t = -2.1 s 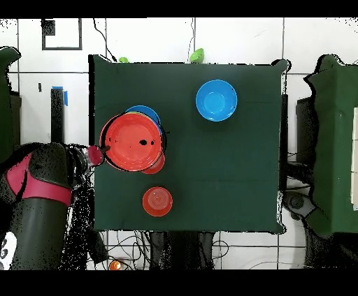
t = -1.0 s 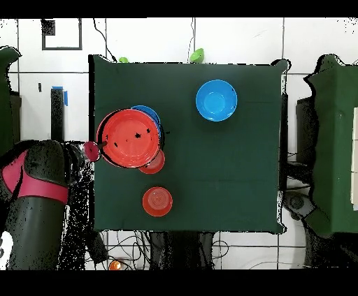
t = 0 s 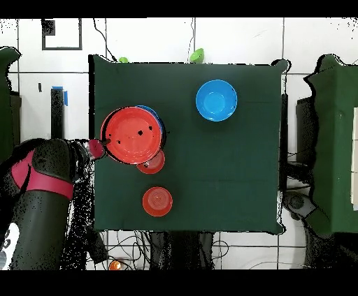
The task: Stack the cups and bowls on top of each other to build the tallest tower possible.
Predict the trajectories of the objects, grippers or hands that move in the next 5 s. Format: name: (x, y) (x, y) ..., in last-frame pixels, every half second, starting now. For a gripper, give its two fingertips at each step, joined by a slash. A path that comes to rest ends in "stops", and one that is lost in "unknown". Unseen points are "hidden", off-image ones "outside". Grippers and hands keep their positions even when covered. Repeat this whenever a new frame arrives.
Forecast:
gripper: (107, 140)/(107, 140) (109, 139)/(109, 139) (105, 140)/(113, 138) (105, 140)/(114, 137) (106, 140)/(115, 137) (96, 134)/(107, 131) (89, 128)/(100, 126) (87, 128)/(100, 126) (150, 122)/(166, 126) (204, 130)/(221, 135) (212, 132)/(228, 133)

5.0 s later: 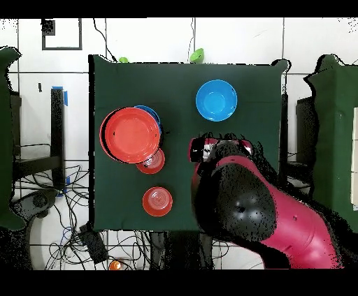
gripper: (212, 132)/(228, 133) (207, 126)/(223, 125) (199, 130)/(214, 128) (197, 134)/(211, 131) (196, 136)/(209, 132) (198, 135)/(210, 130) (205, 114)/(217, 110) (209, 93)/(221, 89) (210, 89)/(222, 84) (204, 97)/(215, 93) (198, 104)/(209, 100)

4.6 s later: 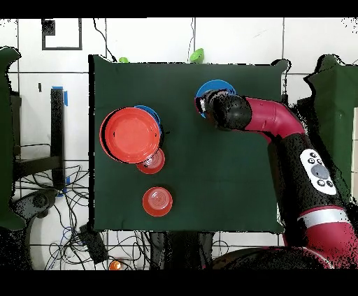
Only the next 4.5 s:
gripper: (203, 98)/(214, 94) (198, 104)/(209, 101) (203, 107)/(209, 105) (209, 104)/(209, 104) (210, 103)/(213, 101) (207, 103)/(217, 98) (205, 111)/(215, 106) (202, 118)/(211, 113) (199, 119)/(208, 114) (194, 119)/(203, 114)

